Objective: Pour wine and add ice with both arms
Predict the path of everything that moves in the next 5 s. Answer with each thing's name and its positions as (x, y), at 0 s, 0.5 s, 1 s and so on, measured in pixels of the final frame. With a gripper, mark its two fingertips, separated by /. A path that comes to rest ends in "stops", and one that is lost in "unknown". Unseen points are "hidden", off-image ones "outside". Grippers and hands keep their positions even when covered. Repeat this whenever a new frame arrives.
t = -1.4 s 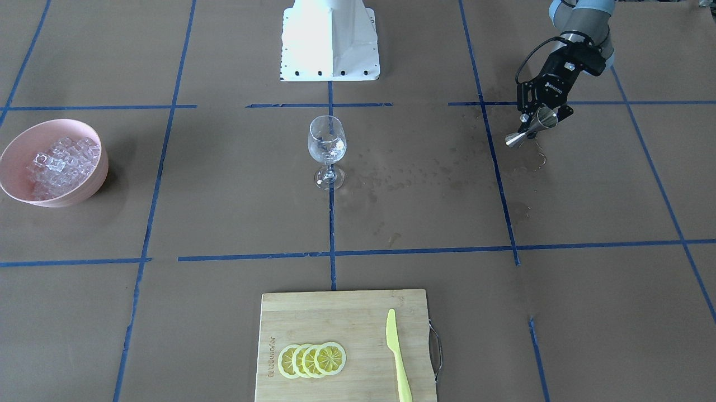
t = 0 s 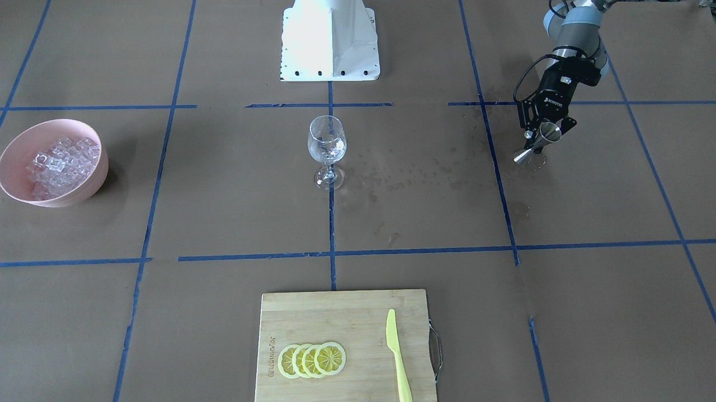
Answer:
steel jigger: (536, 143) (538, 144) (539, 145) (541, 146) (542, 147) (541, 149) (536, 150) (531, 152) (526, 151) stops
robot's left gripper: (536, 153)/(528, 150) (537, 154)/(528, 151) (538, 155)/(530, 152) (541, 155)/(532, 152) (546, 156)/(538, 153) (541, 159)/(532, 157) (537, 162)/(528, 159) (532, 161)/(524, 159) (526, 160)/(518, 158) (522, 159)/(514, 157) (520, 158)/(511, 155)

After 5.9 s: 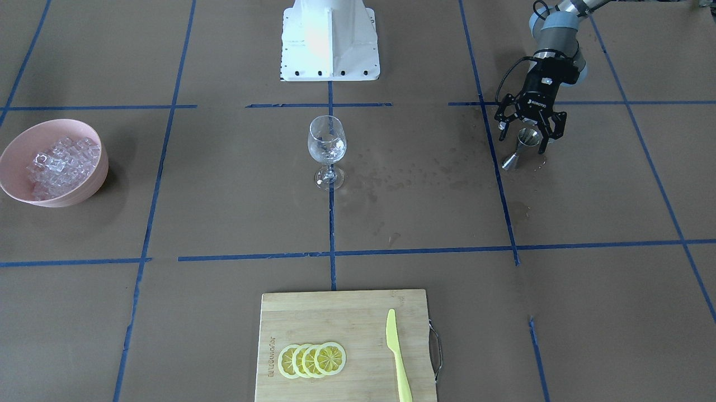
robot's left gripper: (539, 153)/(503, 141) (554, 142)/(515, 129) (594, 152)/(548, 139) (703, 197)/(639, 185) outside outside outside outside outside stops
robot's right gripper: outside outside outside outside outside outside outside outside (40, 147)/outside (66, 157)/(31, 159) (63, 162)/(38, 162)

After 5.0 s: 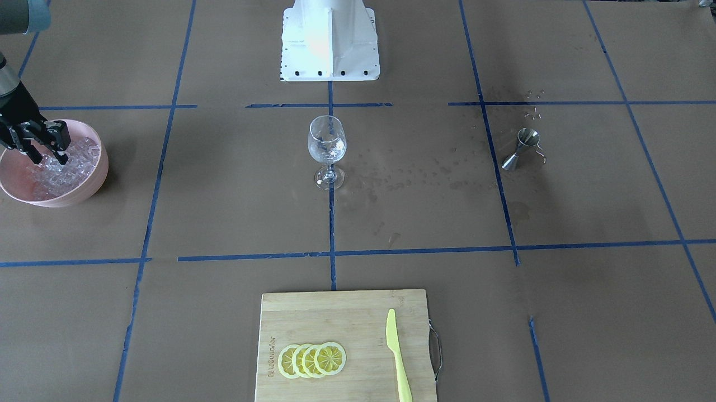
clear ice cube: (56, 164) (60, 158) (64, 152) (126, 134) (201, 115) (276, 111) (314, 118) (320, 133) (327, 146) stops
robot's right gripper: (62, 162)/(38, 162) (59, 162)/(47, 162) (70, 153)/(57, 154) (122, 138)/(108, 140) (211, 112)/(196, 114) (288, 101)/(274, 102) (335, 112)/(322, 112) (335, 118)/(322, 118) (346, 113)/(310, 113) (330, 115)/(282, 116) (199, 155)/(140, 165)

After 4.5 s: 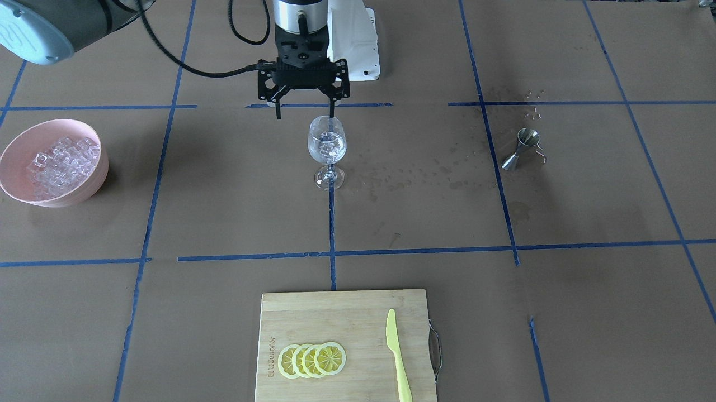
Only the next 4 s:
robot's right gripper: (330, 115)/(282, 116) (199, 155)/(140, 165) (10, 190)/outside outside outside outside outside stops

